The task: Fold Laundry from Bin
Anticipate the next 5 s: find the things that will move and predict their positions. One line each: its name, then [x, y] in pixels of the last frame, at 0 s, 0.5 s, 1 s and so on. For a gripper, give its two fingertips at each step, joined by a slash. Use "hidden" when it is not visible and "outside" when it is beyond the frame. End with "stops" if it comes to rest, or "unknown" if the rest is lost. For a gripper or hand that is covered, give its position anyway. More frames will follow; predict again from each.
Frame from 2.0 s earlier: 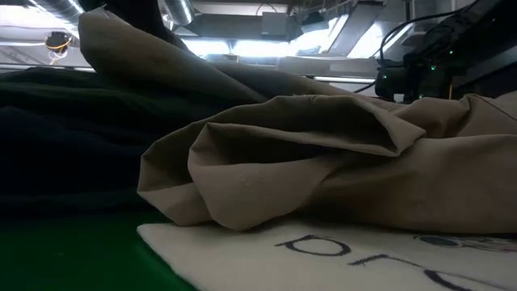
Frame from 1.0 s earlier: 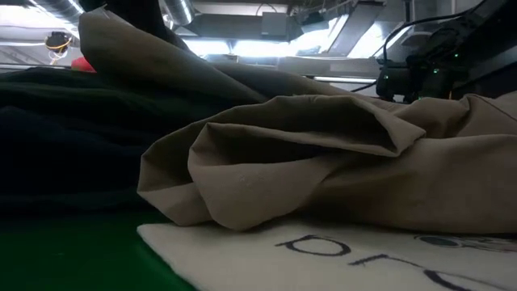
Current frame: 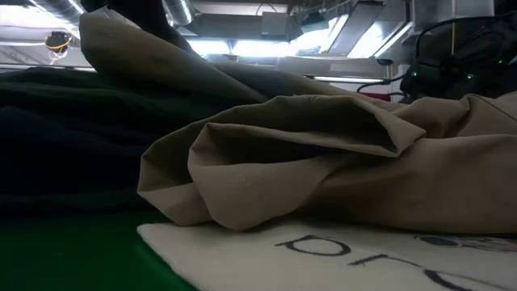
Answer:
left gripper: [202, 77]/[210, 74] [202, 77]/[210, 74] [202, 77]/[210, 74] [202, 77]/[210, 74] [202, 77]/[210, 74] [197, 78]/[205, 76] [175, 81]/[184, 80] [147, 87]/[158, 87] [140, 89]/[159, 89] [128, 84]/[162, 84] [117, 66]/[156, 65]
right gripper: [422, 136]/[434, 136] [423, 137]/[435, 137] [424, 140]/[436, 140] [422, 143]/[434, 143] [418, 143]/[430, 143] [408, 141]/[420, 141] [397, 138]/[409, 138] [391, 137]/[403, 137] [389, 137]/[404, 138] [385, 133]/[407, 137] [388, 124]/[415, 131]

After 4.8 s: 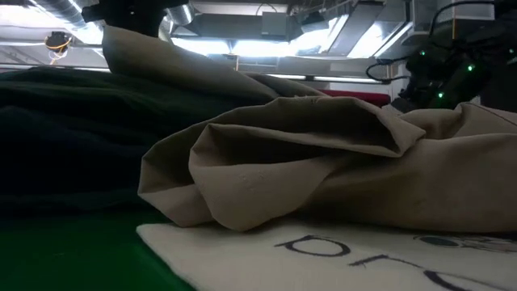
tan shorts: [341, 150] [341, 150] [341, 150] [341, 150] [341, 150] [338, 146] [332, 141] [327, 135] [310, 144] [272, 150] [262, 151]
white cloth with black lettering: [347, 260] [347, 260] [347, 260] [347, 260] [347, 260] [348, 260] [348, 261] [349, 261] [343, 264] [314, 268] [311, 268]
left gripper: [121, 77]/[158, 77] [111, 50]/[153, 48] outside [190, 34]/[234, 16] [209, 37]/[277, 28] [226, 39]/[294, 35] [236, 40]/[278, 34] [246, 40]/[263, 32] [166, 55]/[179, 47] [65, 81]/[80, 75] [49, 81]/[63, 77]
right gripper: [384, 128]/[408, 133] [395, 119]/[425, 127] [400, 94]/[414, 115] [402, 82]/[406, 109] [402, 82]/[406, 109] [396, 68]/[399, 94] [386, 44]/[386, 68] [376, 20]/[374, 42] [376, 23]/[393, 40] [405, 56]/[421, 72] [424, 72]/[444, 87]

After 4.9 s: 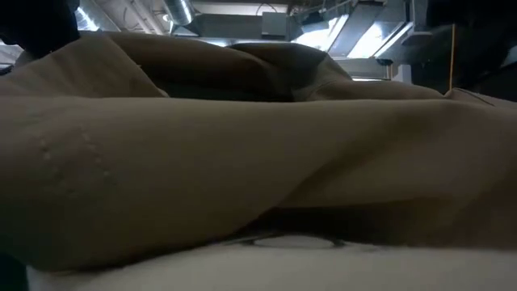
tan shorts: [263, 151] [261, 151] [260, 151] [252, 135] [246, 127] [246, 135] [246, 139] [246, 139] [246, 138] [246, 129] [251, 112]
white cloth with black lettering: [311, 268] [311, 268] [311, 268] [323, 254] [330, 243] [327, 245] stops
left gripper: [48, 81]/[63, 77] [49, 81]/[64, 77] [50, 81]/[64, 77] [24, 85]/[39, 83] [2, 86]/[20, 84] [0, 81]/[20, 79] outside outside outside outside outside
right gripper: [420, 69]/[440, 85] [438, 87]/[460, 98] [457, 105]/[481, 111] [467, 107]/[492, 111] [473, 108]/[497, 111] stops

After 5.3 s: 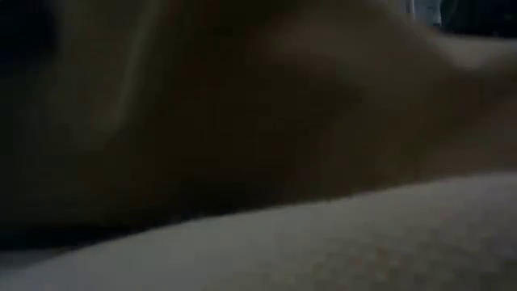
tan shorts: [258, 105] [283, 93] [296, 103] [308, 114] [306, 117] [312, 120] [311, 123] [307, 123] [303, 121] [290, 106] [273, 93]
left gripper: outside outside [267, 62]/[287, 59] [287, 90]/[301, 88] [289, 89]/[308, 88] [294, 85]/[323, 87] [300, 78]/[324, 67] [299, 69]/[319, 47] [282, 63]/[304, 50] [267, 61]/[292, 57] outside
right gripper: [473, 109]/[493, 109] outside [443, 92]/[459, 92] [428, 99]/[444, 99] [421, 102]/[439, 102] [400, 106]/[421, 106] [386, 113]/[410, 113] [388, 117]/[412, 117] [396, 114]/[418, 114] [408, 109]/[428, 109] outside

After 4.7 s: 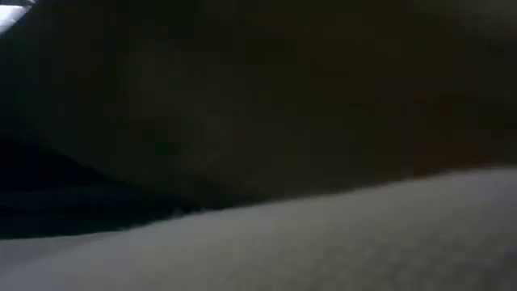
tan shorts: [279, 93] [268, 93] [265, 93] [263, 93] [263, 93] [263, 93] [263, 92] [271, 82] [275, 75] [275, 73] [281, 79]
white cloth with black lettering: [319, 240] [319, 240] [320, 240] [321, 241] [321, 241] [321, 241] [321, 241] [327, 239] stops

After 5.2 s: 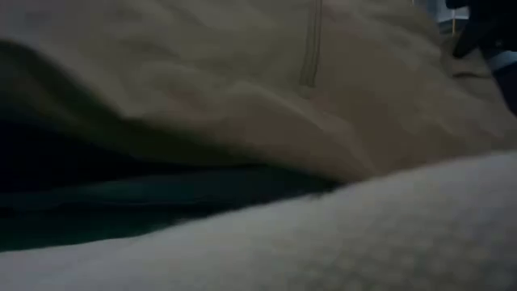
tan shorts: [283, 81] [271, 87] [263, 103] [258, 105] [258, 104] [258, 103] [258, 103] [258, 103] [259, 105] [263, 116] [267, 124]
left gripper: outside outside [125, 61]/[137, 61] [133, 85]/[145, 85] [130, 87]/[144, 87] [124, 85]/[144, 85] [118, 80]/[147, 80] [124, 74]/[154, 74] [126, 72]/[156, 72] [107, 88]/[139, 88] [93, 101]/[125, 101]
right gripper: [453, 55]/[460, 58] [427, 83]/[433, 85] [415, 115]/[422, 115] [392, 137]/[402, 137] [386, 137]/[396, 137] [385, 137]/[397, 136] [386, 133]/[400, 132] [382, 121]/[393, 123] [382, 115]/[391, 119] [392, 132]/[407, 138] [400, 145]/[420, 154]

